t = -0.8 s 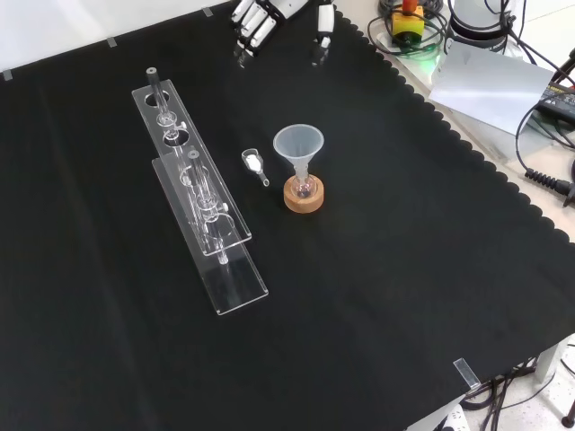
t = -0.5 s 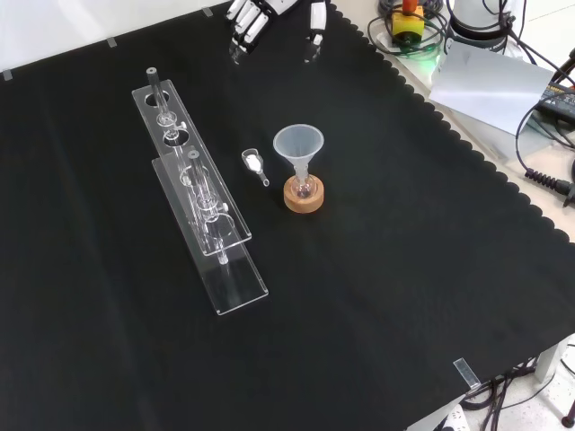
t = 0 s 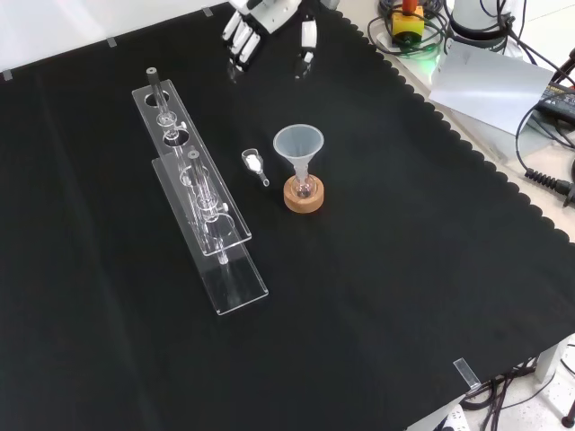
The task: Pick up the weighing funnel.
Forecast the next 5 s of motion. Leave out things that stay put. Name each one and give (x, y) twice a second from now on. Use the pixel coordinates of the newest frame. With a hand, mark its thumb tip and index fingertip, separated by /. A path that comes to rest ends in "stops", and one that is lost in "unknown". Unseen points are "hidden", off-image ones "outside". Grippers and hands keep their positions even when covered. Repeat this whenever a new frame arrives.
white five-fingered robot hand: (300, 76)/(234, 79) (294, 99)/(236, 107) (286, 120)/(231, 128) (280, 133)/(226, 137) (279, 140)/(226, 143) (278, 146)/(228, 150) (276, 151)/(227, 156) (275, 156)/(227, 160) (274, 159)/(228, 164) (275, 162)/(231, 167) (274, 164)/(232, 169)

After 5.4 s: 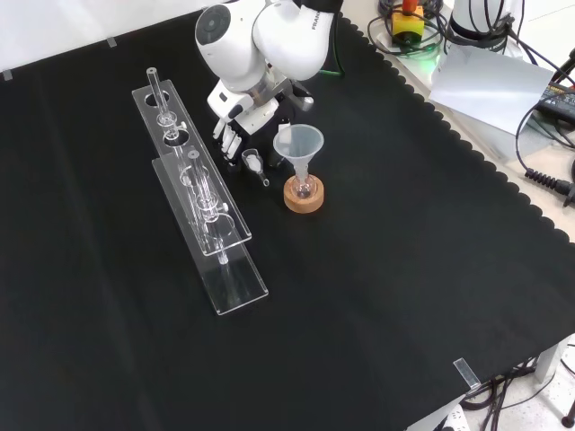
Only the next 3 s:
glass weighing funnel with white powder: (254, 166) (254, 166) (255, 166) (257, 165) (253, 154) (247, 136) (246, 114)
white five-fingered robot hand: (273, 165)/(232, 170) (273, 165)/(233, 169) (272, 165)/(237, 168) (270, 165)/(242, 166) (267, 154)/(238, 154) (261, 136)/(233, 136) (261, 114)/(232, 114)

